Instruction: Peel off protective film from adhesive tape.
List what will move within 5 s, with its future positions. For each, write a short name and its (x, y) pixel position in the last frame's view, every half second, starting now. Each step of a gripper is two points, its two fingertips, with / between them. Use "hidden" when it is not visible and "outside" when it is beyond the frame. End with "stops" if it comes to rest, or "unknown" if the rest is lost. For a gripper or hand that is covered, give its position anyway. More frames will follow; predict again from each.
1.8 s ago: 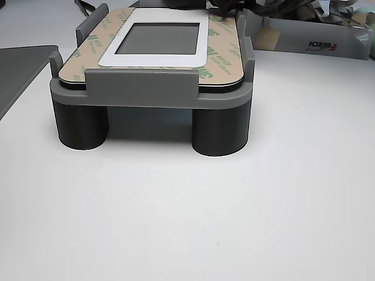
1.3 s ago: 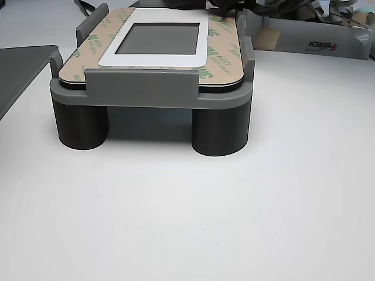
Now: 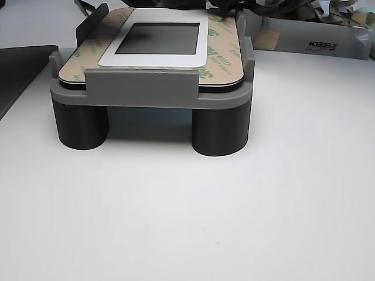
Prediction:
left gripper: (139, 7)/(148, 6) outside outside (131, 6)/(142, 5) (133, 7)/(144, 6) (134, 9)/(146, 8) (136, 11)/(149, 9) (135, 12)/(148, 11) stops

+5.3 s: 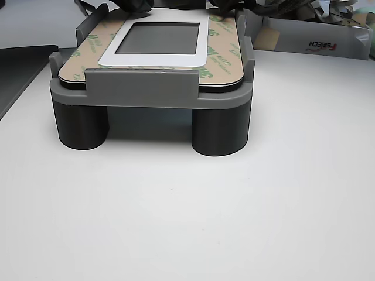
left gripper: (132, 12)/(145, 12) (134, 13)/(147, 12) (137, 14)/(149, 13) (139, 15)/(151, 13) (134, 13)/(146, 12) (131, 12)/(143, 11) (128, 12)/(141, 10) (125, 11)/(138, 9) (126, 12)/(139, 10) (127, 13)/(140, 12) (128, 15)/(141, 13)

